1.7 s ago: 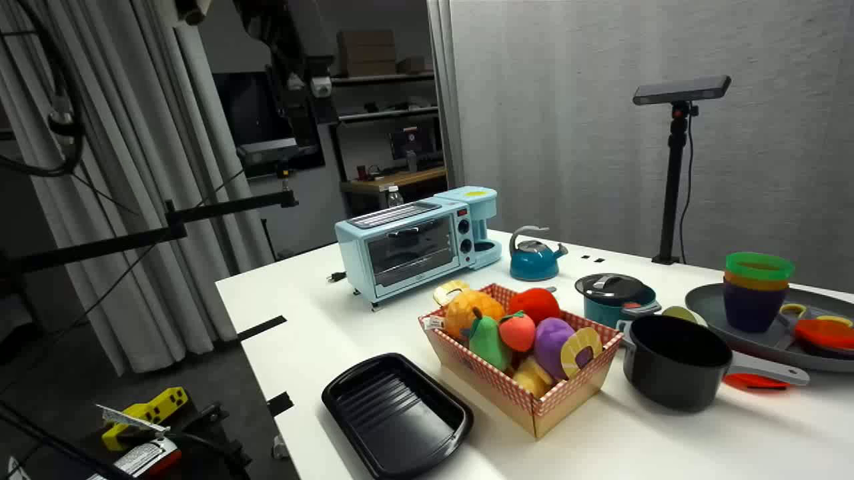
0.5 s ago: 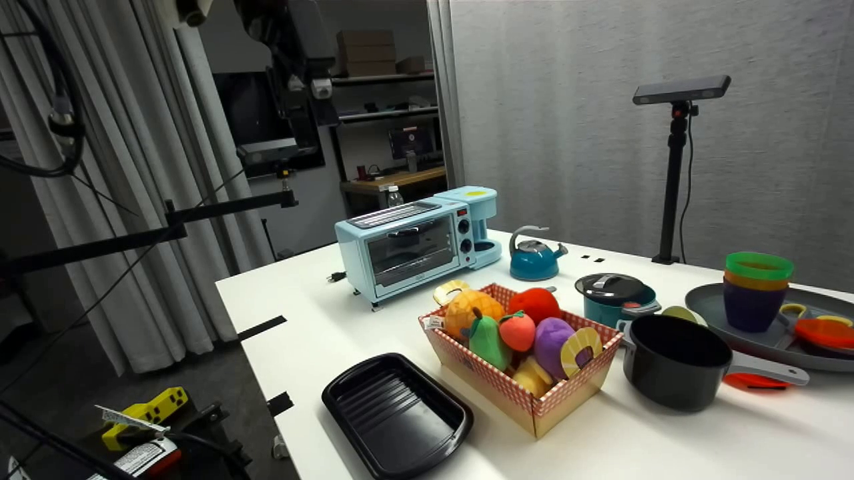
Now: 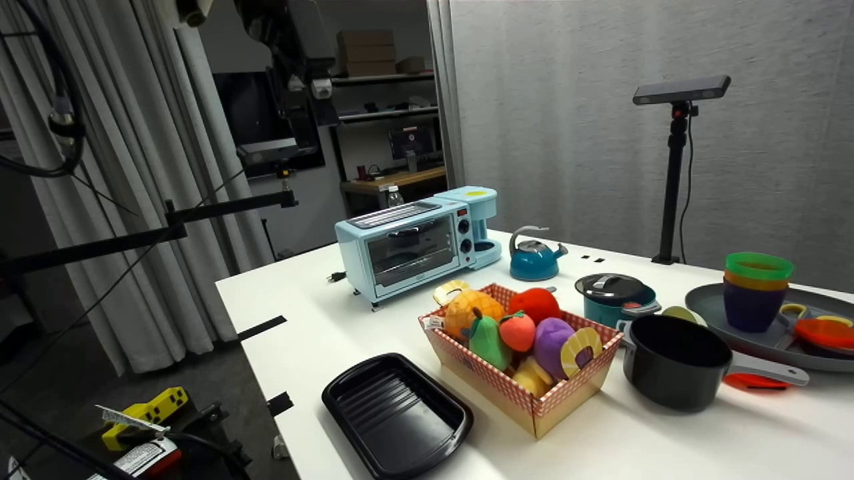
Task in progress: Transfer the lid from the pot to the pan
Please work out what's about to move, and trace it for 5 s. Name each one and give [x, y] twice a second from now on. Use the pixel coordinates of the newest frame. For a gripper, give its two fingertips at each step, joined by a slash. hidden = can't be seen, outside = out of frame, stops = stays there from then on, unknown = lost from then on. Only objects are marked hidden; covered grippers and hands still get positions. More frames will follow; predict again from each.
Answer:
black two-finger gripper: [296, 128]/[330, 123] [296, 128]/[330, 123] [296, 128]/[330, 123] [296, 128]/[330, 123] [303, 132]/[336, 127] [355, 156]/[388, 150] [403, 177]/[435, 171] [421, 178]/[454, 172] [440, 178]/[474, 174] [464, 174]/[499, 170] [477, 170]/[512, 166]

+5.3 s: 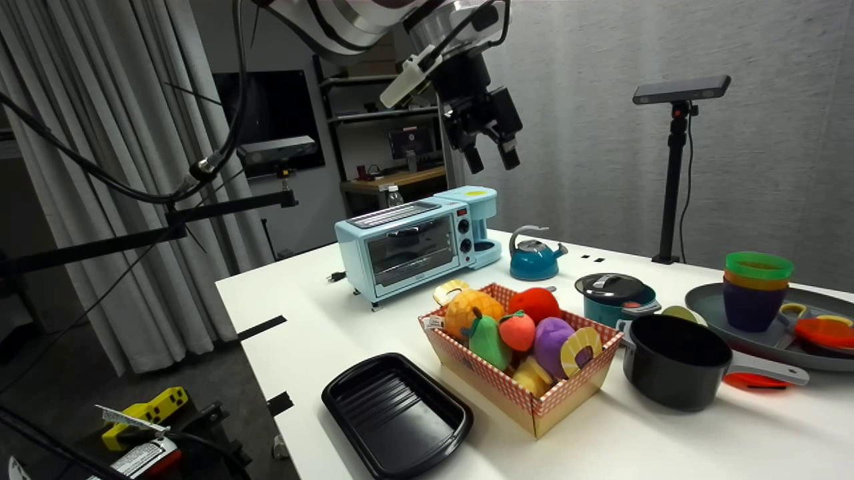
round glass pot lid: [608, 285] [608, 285] [608, 285] [608, 285] [608, 285] [608, 285] [608, 285] [608, 285] [608, 285] [610, 285] [588, 272]
black two-finger gripper: [478, 171]/[512, 167] [484, 199]/[518, 198] [522, 225]/[555, 231] [542, 234]/[576, 242] [551, 246]/[590, 254] [572, 248]/[613, 255] [583, 252]/[621, 259] [587, 258]/[624, 267] [595, 267]/[634, 277] [604, 274]/[619, 277] [585, 261]/[596, 264]

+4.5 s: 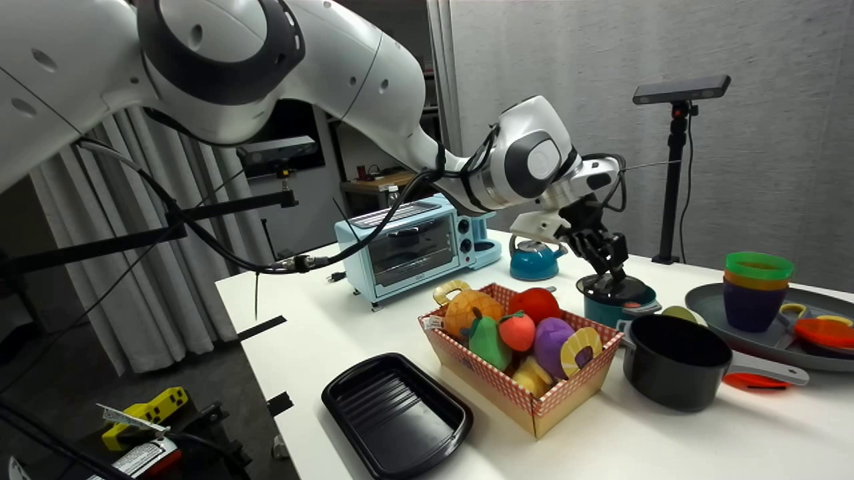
round glass pot lid: [610, 285] [586, 271] [563, 257] [541, 248] [521, 258] [501, 269] [485, 277] [481, 276] [484, 280] [492, 289] [497, 294]
black two-finger gripper: [604, 275]/[618, 277] [584, 260]/[595, 263] [563, 246]/[572, 248] [542, 237]/[550, 239] [521, 250]/[529, 251] [501, 263]/[509, 264] [484, 271]/[492, 272] [481, 269]/[488, 270] [485, 274]/[493, 275] [492, 281]/[500, 282] [496, 286]/[504, 287]

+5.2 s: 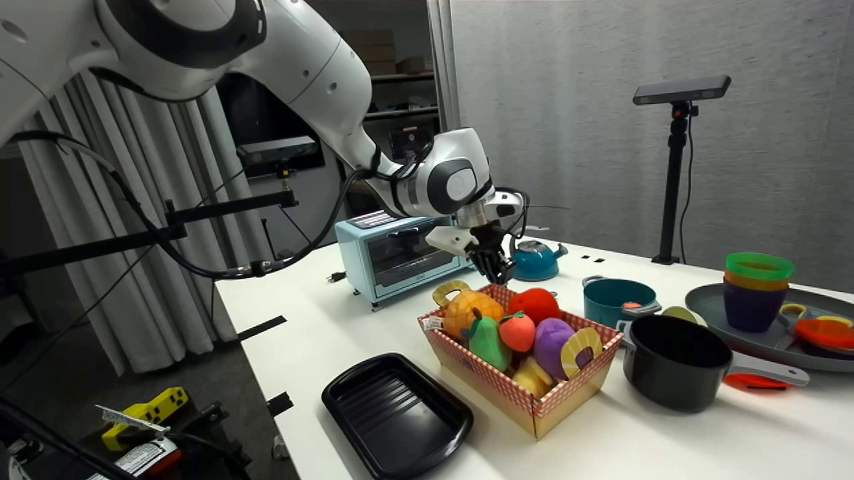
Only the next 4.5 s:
black two-finger gripper: [496, 287]/[504, 288] [495, 287]/[513, 289] [487, 266]/[517, 270] [482, 238]/[516, 240] [475, 219]/[508, 219] [467, 205]/[500, 205] stops

